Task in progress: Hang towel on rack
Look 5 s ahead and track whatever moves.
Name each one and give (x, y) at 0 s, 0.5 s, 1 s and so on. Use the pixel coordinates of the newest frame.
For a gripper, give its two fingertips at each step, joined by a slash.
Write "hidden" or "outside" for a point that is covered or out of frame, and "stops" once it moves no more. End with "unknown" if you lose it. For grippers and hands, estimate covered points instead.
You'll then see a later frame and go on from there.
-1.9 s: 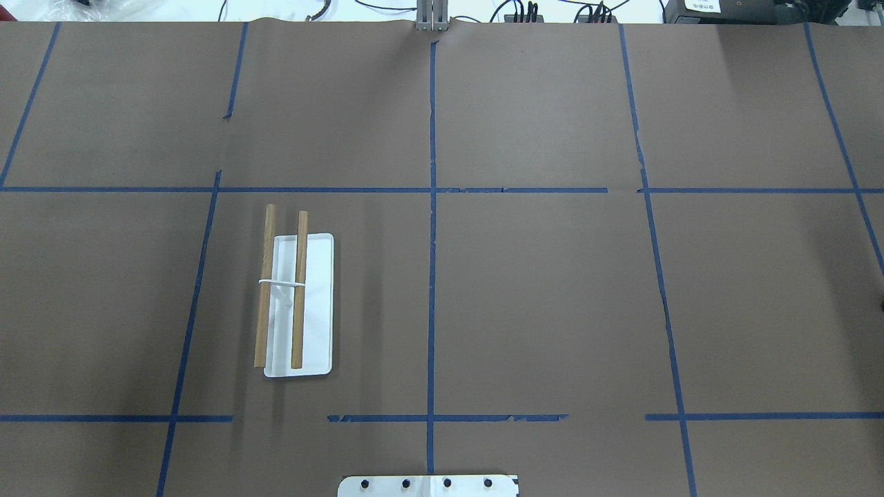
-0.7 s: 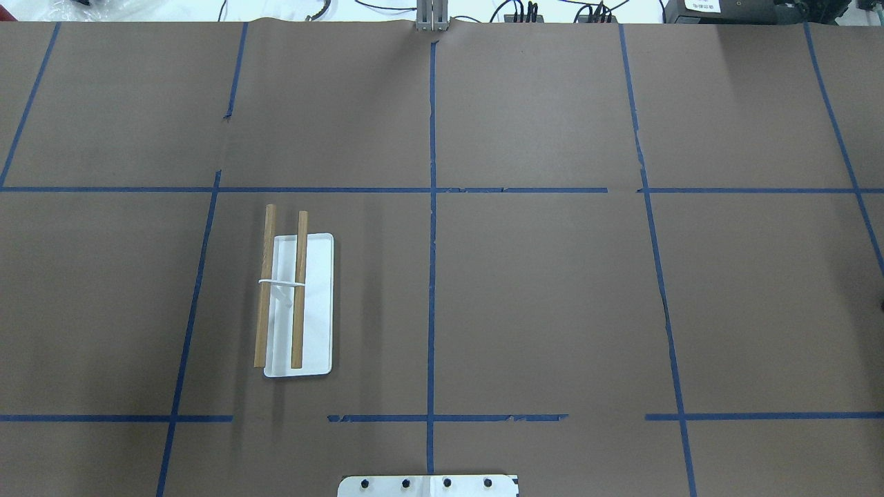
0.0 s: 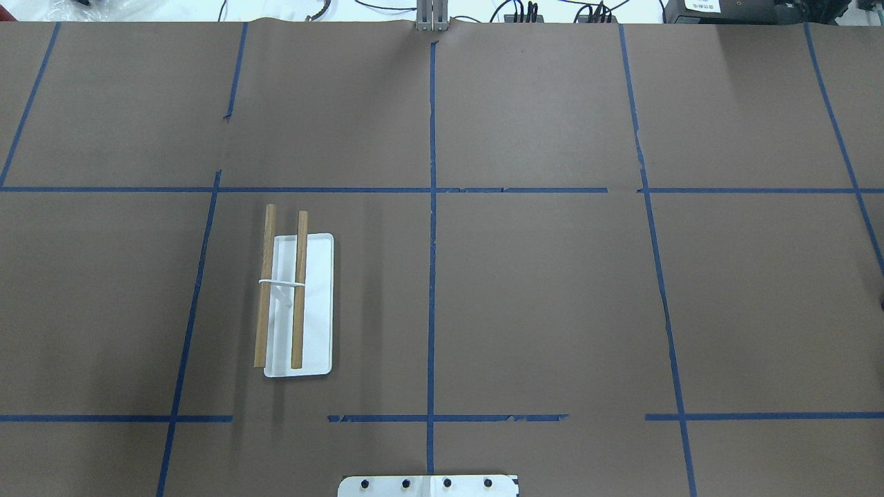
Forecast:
purple towel: hidden hidden hidden hidden hidden (846, 238) (746, 192) (633, 154) (518, 184) (462, 194) (443, 203)
robot's left gripper: outside outside outside outside outside outside outside outside (113, 126)/(154, 120) (294, 159)/(326, 135) (368, 176)/(400, 146)
robot's right gripper: outside outside outside outside outside outside (831, 138)/(832, 138) (658, 128)/(659, 127) (536, 155)/(538, 154) (476, 168)/(478, 168) (454, 183)/(455, 182)

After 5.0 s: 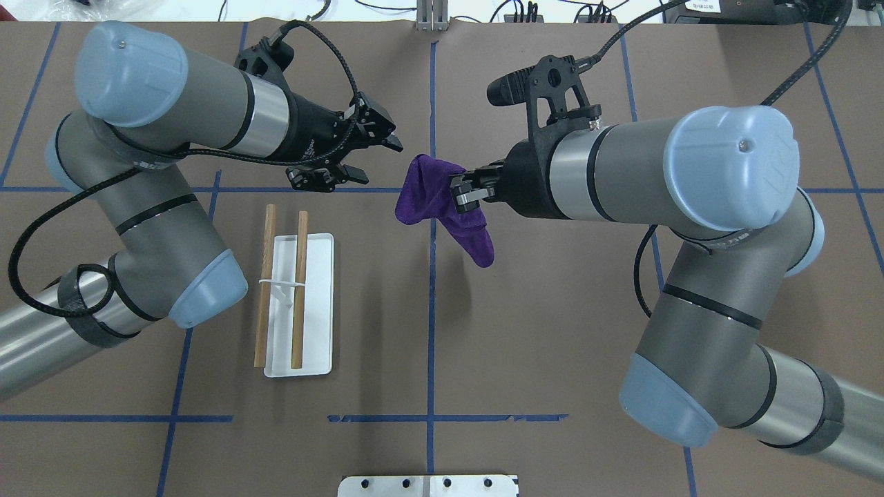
purple towel: (443, 203) (436, 213) (445, 224) (446, 226) (434, 222) (399, 229) (334, 250) (278, 268) (278, 271) (290, 275) (290, 275)
robot's left gripper: (368, 176)/(400, 146) (393, 189)/(424, 159) (410, 201)/(437, 177) (426, 191)/(429, 189) (423, 190)/(424, 189) (402, 192)/(404, 191) (338, 209)/(340, 208) (247, 252)/(248, 251) (220, 263)/(222, 263) (202, 258)/(229, 262) (73, 207)/(119, 226)
robot's right gripper: (454, 183)/(455, 182) (446, 187)/(447, 187) (443, 186)/(445, 185) (441, 187)/(442, 187) (442, 197)/(447, 195) (483, 214)/(521, 199) (570, 201)/(620, 181) (683, 201)/(732, 173) (743, 202)/(794, 175) (776, 214)/(830, 189) (870, 223)/outside

